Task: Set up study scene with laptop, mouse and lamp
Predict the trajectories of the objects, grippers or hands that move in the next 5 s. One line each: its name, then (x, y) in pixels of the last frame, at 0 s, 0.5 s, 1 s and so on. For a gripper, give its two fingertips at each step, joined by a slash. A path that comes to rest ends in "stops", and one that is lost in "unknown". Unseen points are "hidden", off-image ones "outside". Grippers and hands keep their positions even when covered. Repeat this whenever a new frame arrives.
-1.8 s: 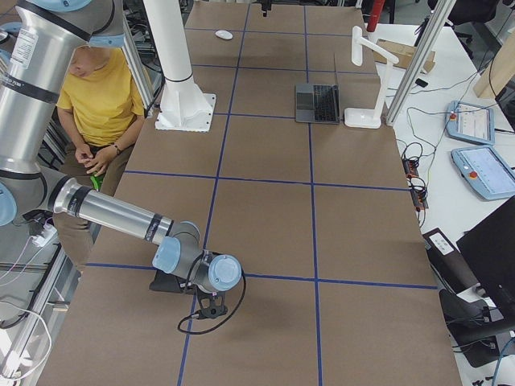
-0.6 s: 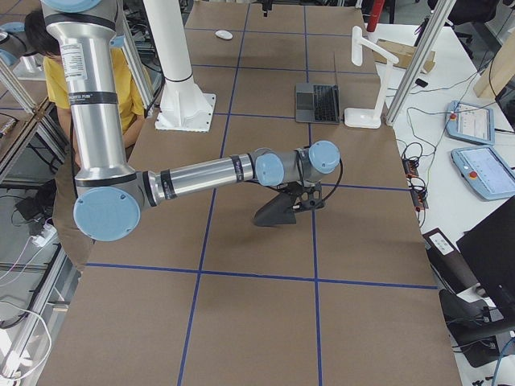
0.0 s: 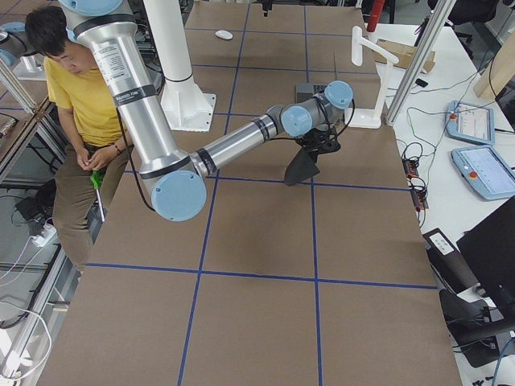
black mouse pad: (303, 166) (307, 168) (311, 169) (314, 169) (315, 168) (316, 169) (316, 171) (316, 164) (316, 153) (317, 148) (317, 149)
robot's right gripper: (305, 148)/(305, 148) (314, 148)/(314, 148) (327, 157)/(326, 158) (331, 160)/(331, 160) (331, 160)/(331, 160) (335, 168)/(335, 168) (336, 166)/(336, 167) (330, 152)/(329, 152) (326, 141)/(326, 141) stops

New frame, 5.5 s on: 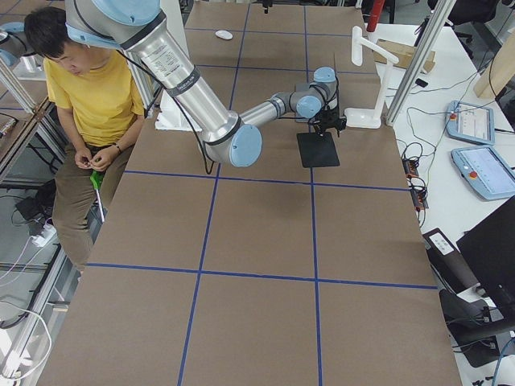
robot's left gripper: (270, 9)/(266, 15) (271, 8)/(266, 14) (266, 7)/(261, 13) (254, 8)/(250, 13) (246, 15)/(241, 20) (239, 19)/(233, 25) (235, 21)/(230, 27) (232, 27)/(226, 33) (228, 31)/(222, 37) stops
robot's right gripper: (337, 137)/(325, 140) (335, 140)/(320, 150) (331, 154)/(321, 168) (317, 184)/(314, 202) (296, 213)/(296, 235) (291, 218)/(291, 241) stops

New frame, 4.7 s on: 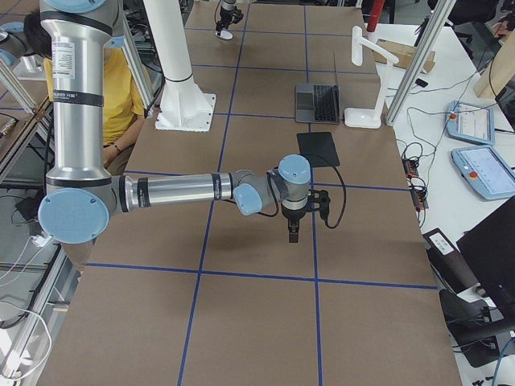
white computer mouse: (224, 35) (224, 35) (224, 35) (224, 35) (222, 32) (226, 33) (234, 39) (245, 48) (257, 59) (268, 71) (280, 87)
robot's left gripper: (226, 32)/(219, 38) (225, 33)/(218, 39) (225, 35)/(218, 40) (224, 36)/(219, 40) (221, 34)/(216, 37) (223, 34)/(219, 37) (233, 41)/(229, 44) (245, 51)/(243, 55) (256, 61)/(254, 65) (266, 71)/(264, 77) (276, 86)/(276, 93)

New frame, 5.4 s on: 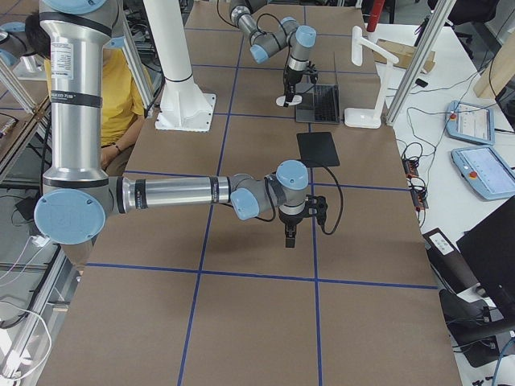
white computer mouse: (289, 101) (299, 114) (305, 123) (309, 128) (311, 129) (313, 130) (314, 132) (314, 134) stops
robot's left gripper: (285, 100)/(286, 107) (296, 112)/(298, 120) (303, 123)/(305, 131) (305, 128)/(308, 136) (309, 129)/(312, 137) (310, 130)/(313, 137) (310, 130)/(313, 137) (309, 127)/(314, 138) (309, 126)/(313, 136) (298, 111)/(300, 121) (291, 76)/(290, 85)

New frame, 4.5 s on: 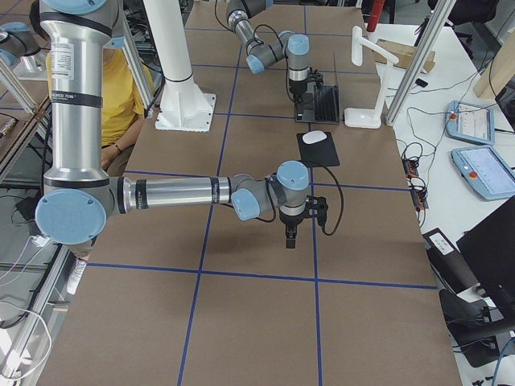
robot's left gripper: (297, 108)/(299, 118) (291, 72)/(290, 81) (295, 40)/(290, 48) (298, 14)/(293, 21) outside/(287, 5) outside outside stops
robot's right gripper: (292, 223)/(291, 246) (292, 224)/(292, 247) (293, 223)/(294, 247) (289, 240)/(293, 267) (281, 253)/(287, 282) (282, 252)/(289, 281) (286, 248)/(293, 276) (284, 247)/(291, 275) (285, 246)/(292, 274) (286, 244)/(294, 273) (288, 241)/(296, 269)

